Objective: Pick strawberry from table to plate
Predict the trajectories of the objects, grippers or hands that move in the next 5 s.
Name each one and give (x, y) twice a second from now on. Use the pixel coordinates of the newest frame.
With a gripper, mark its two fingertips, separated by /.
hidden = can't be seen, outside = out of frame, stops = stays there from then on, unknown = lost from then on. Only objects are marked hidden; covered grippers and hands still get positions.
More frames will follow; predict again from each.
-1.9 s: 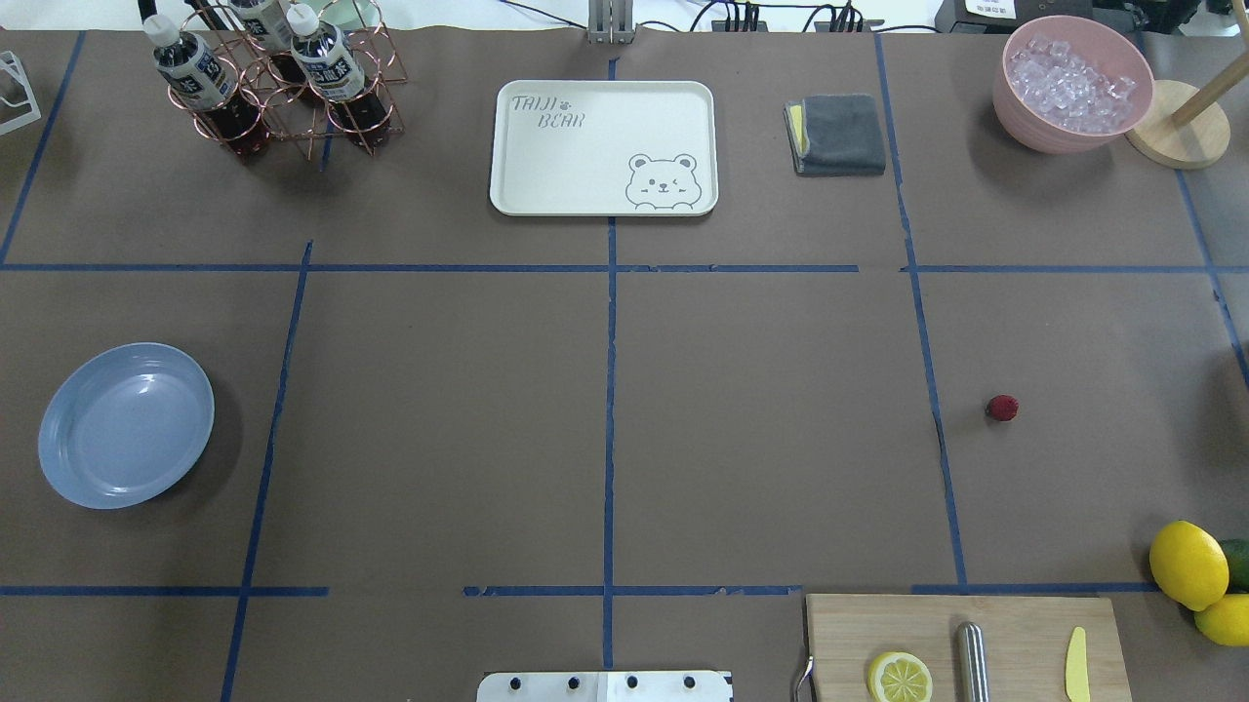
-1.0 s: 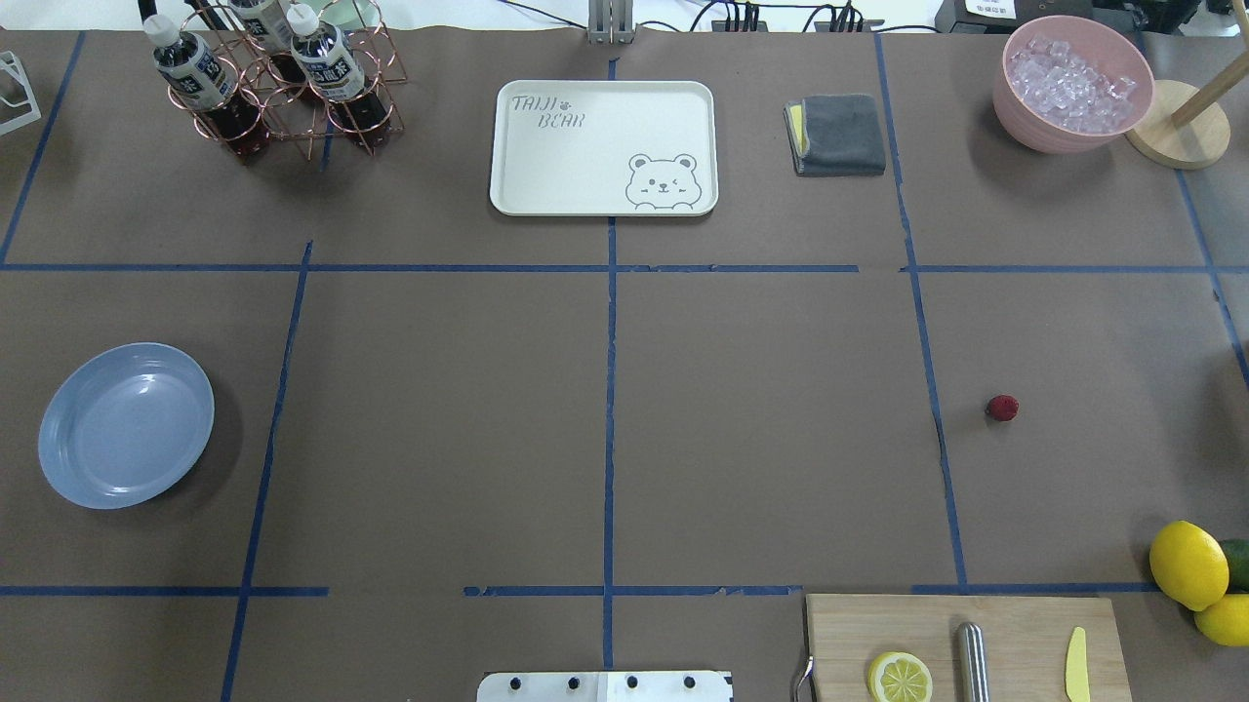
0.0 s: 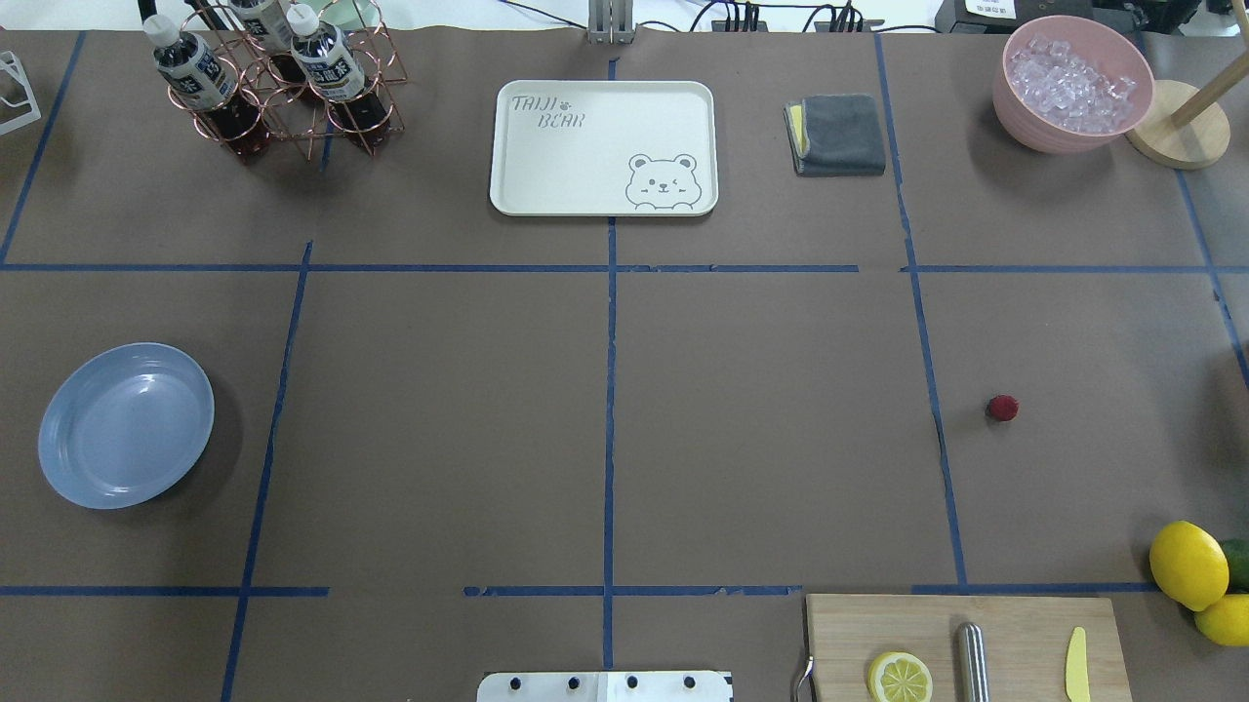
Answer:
blue plate: (127, 425) (127, 425) (127, 425) (127, 425) (136, 420) (177, 400) (343, 334) (503, 347) (616, 395) (612, 404) (611, 405)
robot's left gripper: outside outside (15, 346)/(63, 357) (53, 380)/(84, 385) (64, 391)/(87, 395) (102, 380)/(105, 380) (240, 309)/(243, 309) (472, 333)/(475, 333) (535, 388)/(538, 388) (532, 397)/(535, 397) (491, 376)/(542, 377)

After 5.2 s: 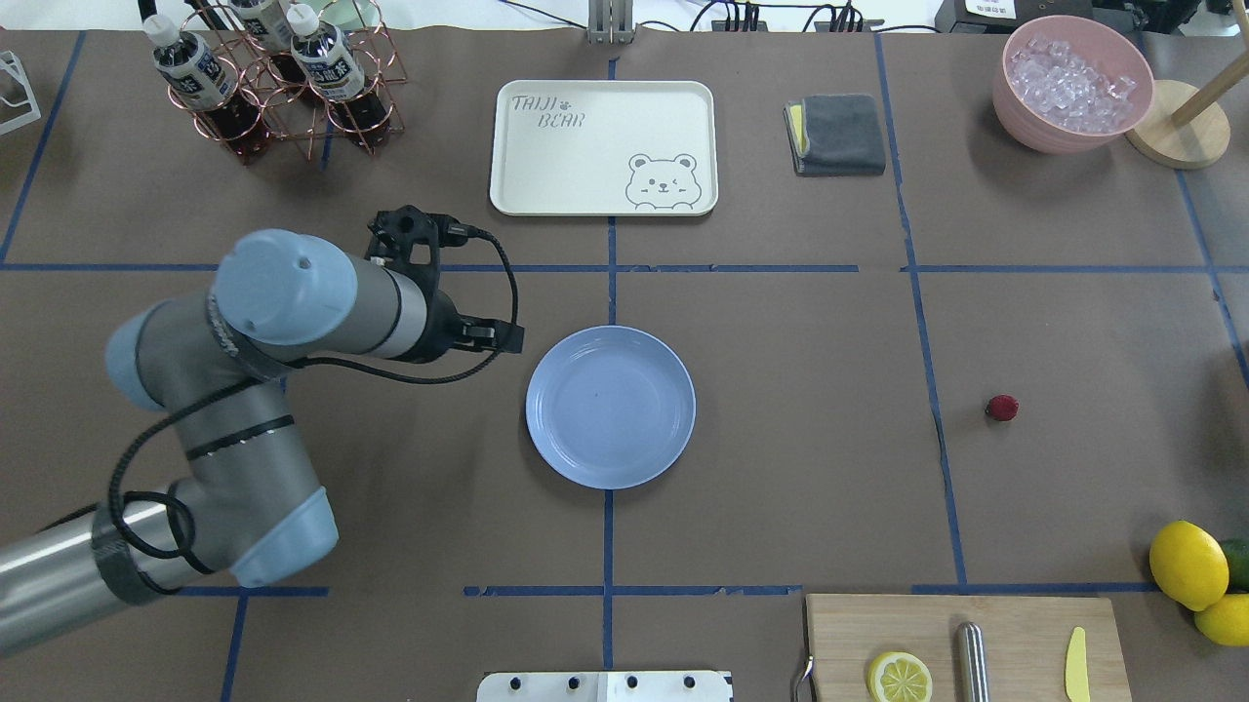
robot's left gripper: (443, 333)/(507, 341) (160, 172)/(231, 210) outside outside outside stops
robot's right gripper: outside outside outside (1166, 278)/(1234, 265) (1030, 354)/(1102, 347) (973, 401)/(1042, 394) (970, 405)/(1029, 399) (966, 401)/(1015, 396) (970, 399)/(1019, 394) (976, 399)/(1020, 394) (973, 393)/(995, 390)

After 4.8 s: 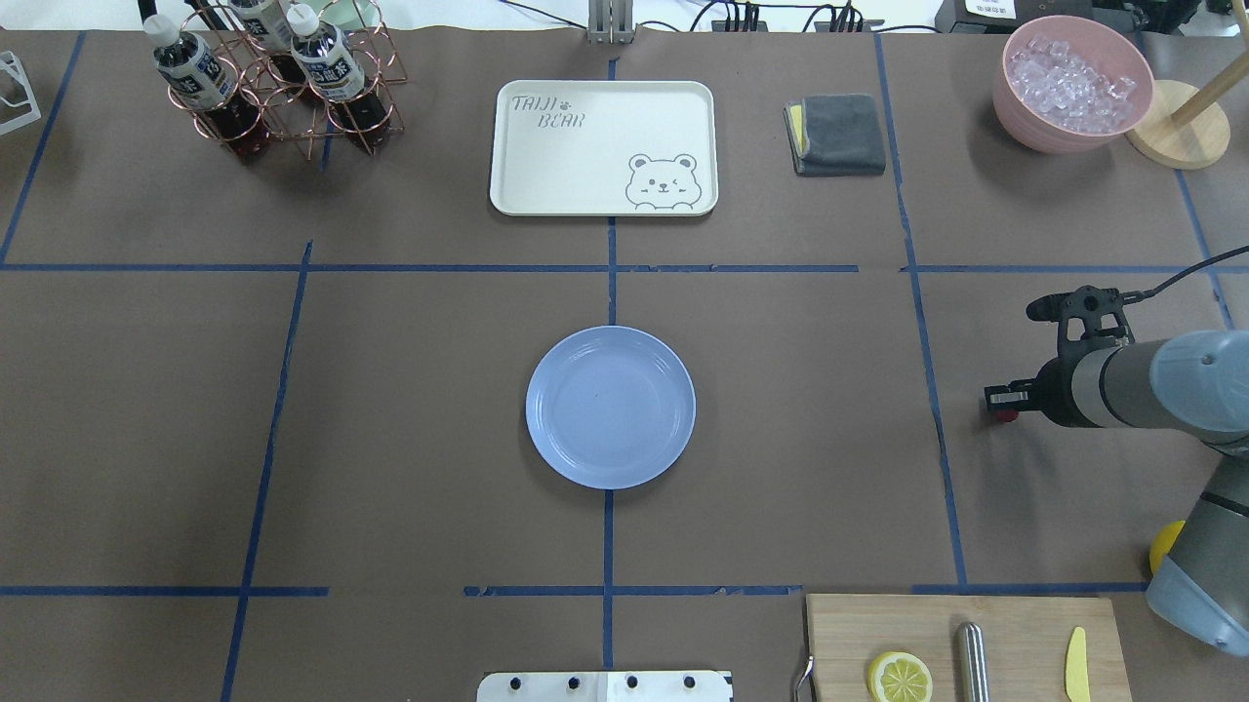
red strawberry: (1003, 408) (960, 394) (833, 363) hidden hidden hidden hidden (619, 408) stops
robot's right gripper: (983, 397)/(1008, 395) (945, 379)/(967, 377) (813, 349)/(837, 350) (658, 352)/(683, 356) (599, 380)/(622, 384) (596, 396)/(618, 400) (606, 396)/(631, 399) (587, 365)/(657, 374) (760, 236)/(838, 235) (1079, 166)/(1156, 145) outside

